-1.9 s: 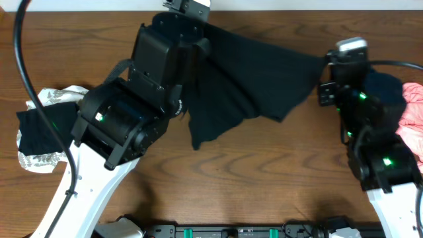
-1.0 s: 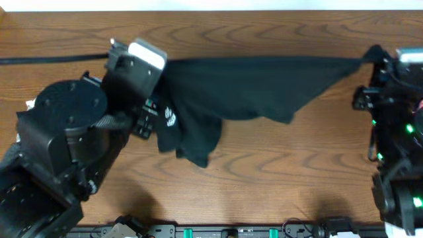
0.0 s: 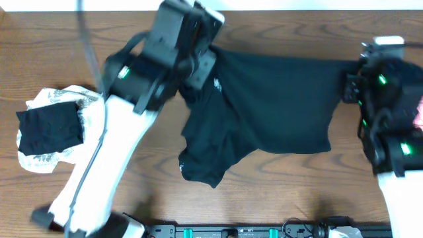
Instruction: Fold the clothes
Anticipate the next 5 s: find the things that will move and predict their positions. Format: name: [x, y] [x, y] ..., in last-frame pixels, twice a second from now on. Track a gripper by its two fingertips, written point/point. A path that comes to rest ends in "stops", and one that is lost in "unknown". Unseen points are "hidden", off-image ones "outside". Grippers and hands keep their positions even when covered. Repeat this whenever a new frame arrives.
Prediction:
black shirt with white logo: [254, 108] [250, 107] [250, 111] [250, 111] [250, 109] [247, 100] [238, 88] [234, 83] stops
robot's left gripper: [199, 49]/[200, 50] [188, 30]/[196, 34] [191, 36]/[201, 40] [217, 51]/[218, 51] [230, 66]/[230, 66] [185, 44]/[185, 44] [169, 43]/[169, 43] [162, 43]/[176, 46] [181, 77]/[186, 78] [166, 89]/[175, 90] [183, 89]/[199, 93]
robot's right gripper: [365, 62]/[365, 62] [352, 50]/[353, 50] [340, 66]/[367, 68] [319, 81]/[320, 81] [313, 85]/[314, 85] [311, 86]/[315, 87] [300, 63]/[301, 63] [292, 106]/[293, 106] [301, 108]/[303, 108] stops

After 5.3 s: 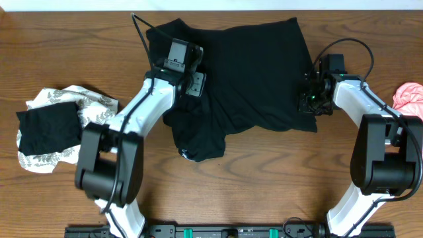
robot's left gripper: [184, 77]/[201, 81] [177, 77]/[186, 80] [156, 76]/[157, 76] [120, 67]/[135, 69] [139, 78]/[157, 80] [172, 106]/[178, 107] [172, 100]/[172, 100] [137, 97]/[139, 96] [136, 89]/[150, 87] [180, 138]/[192, 140] [180, 141]/[188, 143]
robot's right gripper: [300, 109]/[302, 109] [300, 109]/[302, 109] [302, 110]/[304, 111] [308, 111]/[310, 112] [309, 112]/[311, 112] [310, 113]/[312, 113] [311, 115]/[313, 115] [317, 116]/[320, 116] [306, 99]/[331, 101] [313, 100]/[317, 101] [291, 109]/[292, 109]

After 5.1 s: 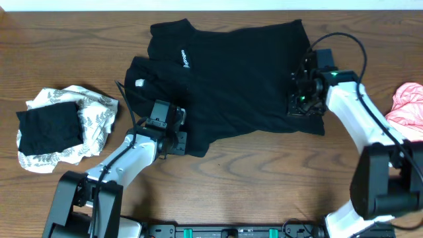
black shirt with white logo: [226, 85] [222, 89] [233, 95] [231, 98] [229, 100] [230, 101] [236, 107] [241, 111] stops
robot's left gripper: [181, 143]/[185, 143] [180, 159]/[181, 159] [178, 165]/[178, 165] [171, 167]/[171, 167] [168, 166]/[169, 166] [168, 167]/[169, 167] [168, 169]/[169, 169] [164, 167]/[170, 165] [162, 136]/[170, 135] [185, 92]/[190, 93] [184, 95]/[188, 95]
robot's right gripper: [289, 111]/[290, 112] [290, 111]/[290, 111] [324, 107]/[325, 107] [322, 107]/[334, 110] [294, 140]/[300, 142] [305, 140]/[309, 141] [324, 155]/[328, 157] [324, 142]/[333, 146] [323, 114]/[340, 121] [311, 104]/[314, 105] [316, 111]/[318, 112]

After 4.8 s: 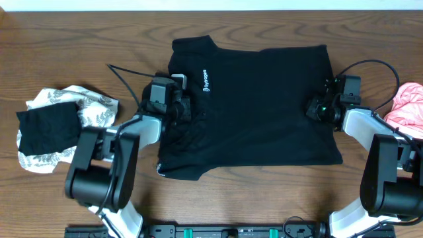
black shirt with white logo: [241, 110] [245, 108] [245, 108] [245, 108] [245, 108] [245, 108] [245, 108] [245, 108] [245, 108] [246, 109] [250, 107]
robot's left gripper: [188, 99]/[192, 99] [172, 91]/[176, 91] [166, 85]/[181, 84] [156, 115]/[174, 114] [156, 161]/[173, 156] [168, 158]/[175, 156] [176, 165]/[177, 165] [175, 157]/[176, 157] [175, 158]/[176, 158] [175, 162]/[176, 161] [171, 145]/[172, 145]
robot's right gripper: [309, 109]/[311, 110] [322, 109]/[329, 112] [313, 100]/[335, 107] [314, 117]/[340, 128] [315, 136]/[342, 148] [313, 143]/[340, 155] [329, 146]/[355, 164] [331, 151]/[347, 167] [334, 161]/[340, 168] [341, 174]/[341, 174] [350, 169]/[350, 169]

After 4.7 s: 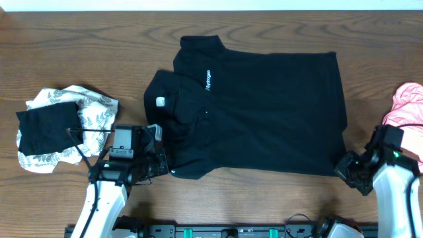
black shirt with white logo: [247, 110] [251, 105] [252, 100] [253, 95] [253, 93] stops
robot's left gripper: [175, 158]/[175, 158] [168, 140]/[169, 140] [170, 129]/[171, 129] [174, 114]/[174, 114] [171, 107]/[172, 107] [167, 104]/[167, 104] [153, 106]/[172, 104] [146, 60]/[167, 61] [167, 55]/[184, 56] [172, 49]/[188, 52] [175, 44]/[187, 47]
robot's right gripper: [343, 176]/[343, 176] [349, 165]/[349, 165] [350, 135]/[350, 135] [342, 123]/[342, 123] [343, 109]/[343, 109] [346, 100]/[346, 100] [341, 96]/[352, 106] [339, 71]/[353, 80] [333, 58]/[350, 68] [320, 63]/[336, 73] [319, 66]/[335, 75]

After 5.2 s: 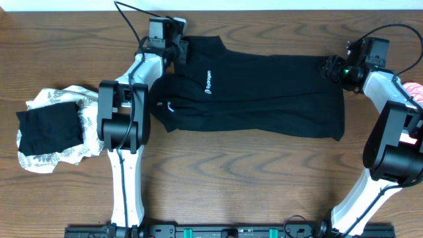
black shirt with white logo: [252, 91] [252, 91] [252, 91] [252, 91] [252, 91] [251, 90] [249, 99] [248, 105] stops
robot's left gripper: [180, 45]/[189, 47] [194, 53]/[194, 53] [193, 51]/[193, 51] [192, 51]/[193, 52] [192, 53]/[193, 53] [188, 45]/[188, 46] [181, 69]/[181, 69] [176, 91]/[177, 92] [170, 97]/[175, 98] [152, 87]/[162, 88] [181, 74]/[192, 77]
robot's right gripper: [319, 67]/[334, 76] [327, 64]/[346, 73] [337, 60]/[350, 67] [330, 57]/[341, 64] [326, 66]/[326, 66] [334, 65]/[334, 65] [327, 81]/[327, 81] [329, 91]/[329, 91] [332, 94]/[333, 94] [334, 91]/[346, 99] [338, 94]/[356, 108]

